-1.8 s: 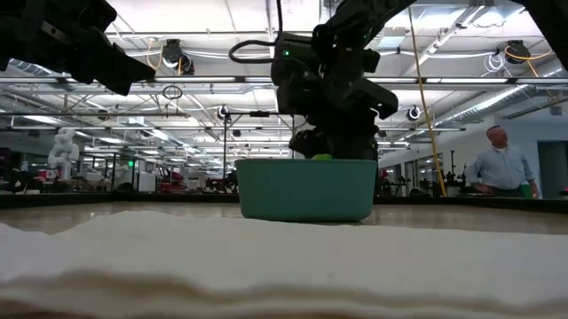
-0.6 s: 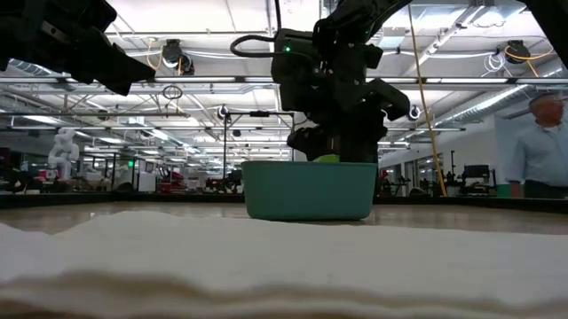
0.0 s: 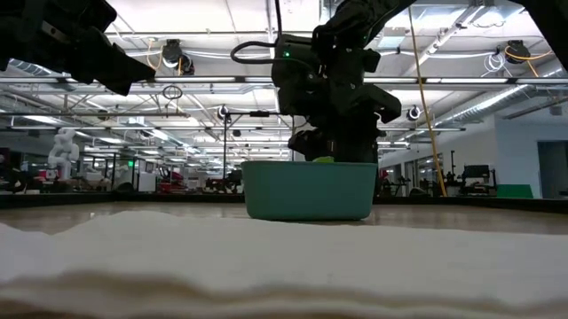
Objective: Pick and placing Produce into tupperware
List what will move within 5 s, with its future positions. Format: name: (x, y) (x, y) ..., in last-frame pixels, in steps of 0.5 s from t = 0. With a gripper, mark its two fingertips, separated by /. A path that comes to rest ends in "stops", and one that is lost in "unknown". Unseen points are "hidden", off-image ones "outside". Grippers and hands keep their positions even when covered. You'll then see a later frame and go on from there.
robot's right gripper: (336, 185)/(315, 192) (339, 214)/(319, 220) (336, 213)/(316, 217) (335, 214)/(313, 216) (334, 215)/(312, 216) (331, 208)/(310, 208) (331, 207)/(309, 208) (329, 204)/(308, 203) (316, 175)/(298, 178) (309, 170)/(300, 172) (297, 137)/(297, 137)

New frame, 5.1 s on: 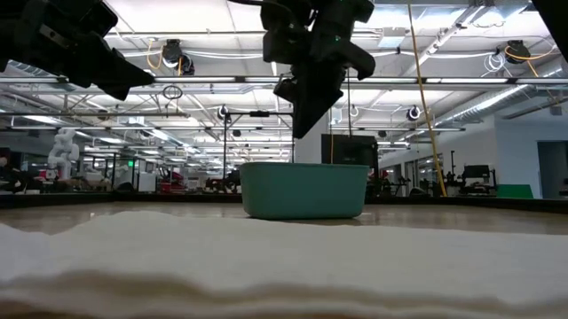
robot's right gripper: (298, 137)/(298, 137) (299, 143)/(299, 143) (307, 166)/(307, 166) (310, 170)/(310, 170) (315, 178)/(315, 178) (323, 191)/(323, 191) (330, 192)/(330, 192) (334, 193)/(334, 193) (332, 193)/(332, 193) (322, 170)/(322, 170) (309, 128)/(309, 128)

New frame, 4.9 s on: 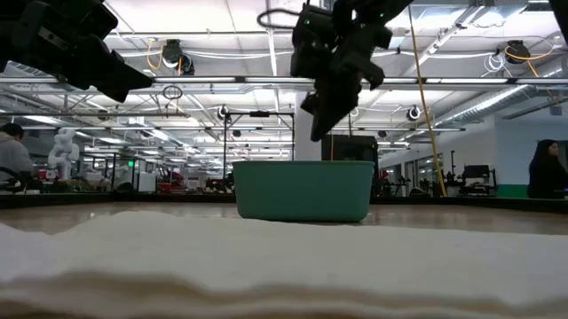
robot's right gripper: (313, 140)/(313, 140) (298, 75)/(298, 75) (324, 70)/(324, 70) (345, 64)/(345, 64) (361, 68)/(361, 68) (373, 76)/(373, 76) (373, 77)/(373, 77) (373, 77)/(373, 77) (382, 80)/(382, 80) (401, 81)/(401, 81) (422, 91)/(422, 91)

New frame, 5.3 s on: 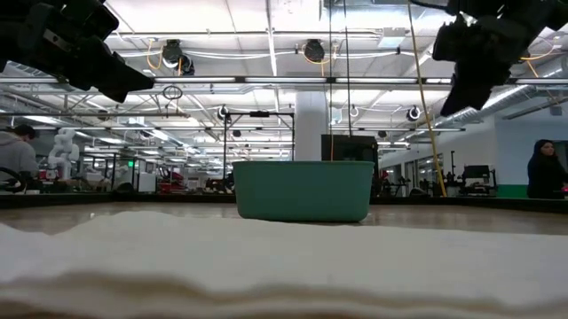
robot's right gripper: (440, 112)/(440, 112) (477, 144)/(477, 144) (534, 141)/(534, 141) (558, 147)/(558, 147) outside (562, 169)/(561, 169) (566, 168)/(566, 167) outside outside outside outside

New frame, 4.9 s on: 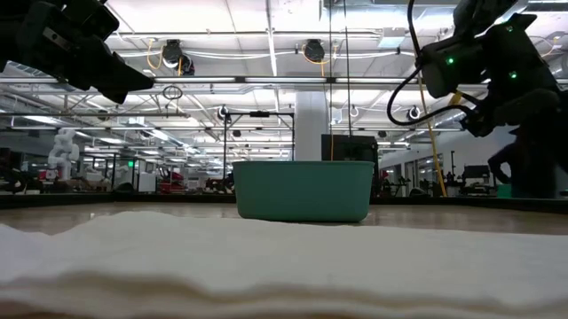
robot's right gripper: outside (563, 173)/(566, 166) (565, 174)/outside outside/(561, 169) outside outside outside outside outside outside outside

